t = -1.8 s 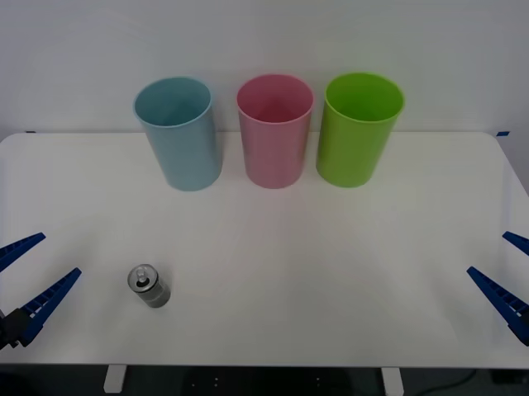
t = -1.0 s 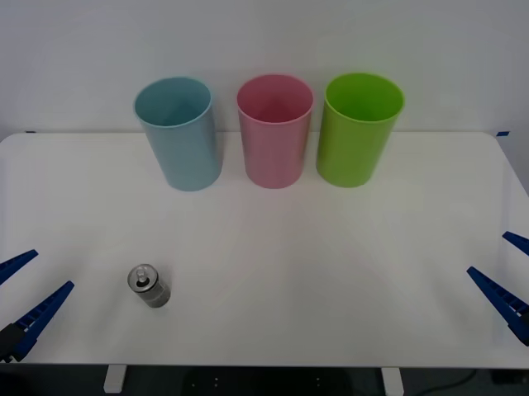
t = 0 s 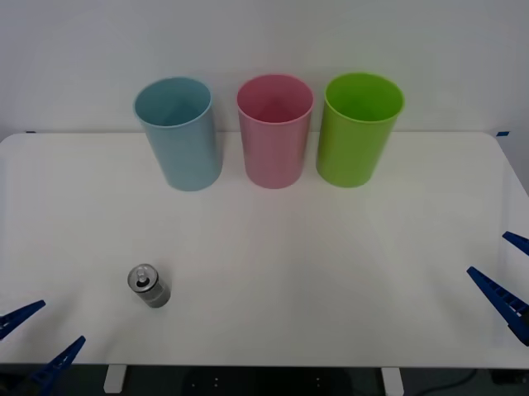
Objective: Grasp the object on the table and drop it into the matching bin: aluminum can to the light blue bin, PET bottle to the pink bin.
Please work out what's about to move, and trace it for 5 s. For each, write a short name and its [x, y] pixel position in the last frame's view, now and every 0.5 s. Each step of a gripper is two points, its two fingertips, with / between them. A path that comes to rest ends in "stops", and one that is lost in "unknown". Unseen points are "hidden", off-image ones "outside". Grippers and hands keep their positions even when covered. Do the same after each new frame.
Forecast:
aluminum can: [149, 286] [149, 286] [149, 286] [149, 286] [149, 286] [149, 286] [148, 286] [147, 284] [146, 283] [137, 267] [122, 242]
robot's left gripper: [79, 337]/[41, 304] [96, 345]/[58, 312] [117, 337]/[77, 309] [138, 319]/[101, 293] [152, 308]/[115, 282] [166, 299]/[129, 275] [176, 289]/[141, 266] [173, 285]/[147, 268] [160, 276]/[158, 274] [155, 266]/[152, 265] [144, 239]/[141, 237]

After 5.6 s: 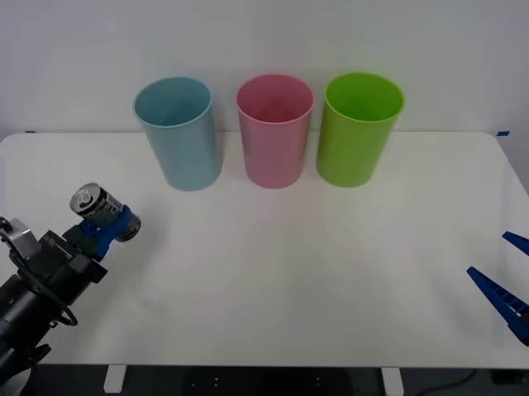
aluminum can: [105, 212] [84, 167] [76, 122] [95, 86] [124, 63] [148, 55] hidden hidden hidden hidden hidden
robot's left gripper: [121, 200]/[119, 199] [99, 155]/[96, 154] [91, 110]/[87, 109] [110, 76]/[107, 75] [133, 53]/[130, 53] [160, 52]/[156, 51] [168, 51]/[165, 50] [183, 54]/[151, 47] [190, 59]/[145, 49] [170, 70]/[126, 62] [134, 92]/[95, 79]

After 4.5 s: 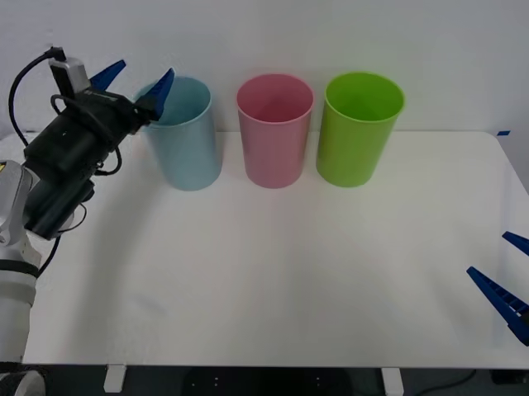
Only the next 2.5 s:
robot's left gripper: [168, 71]/[124, 63] [131, 94]/[92, 80] [80, 142]/[46, 118] [30, 205]/outside [3, 251]/outside [5, 276]/outside

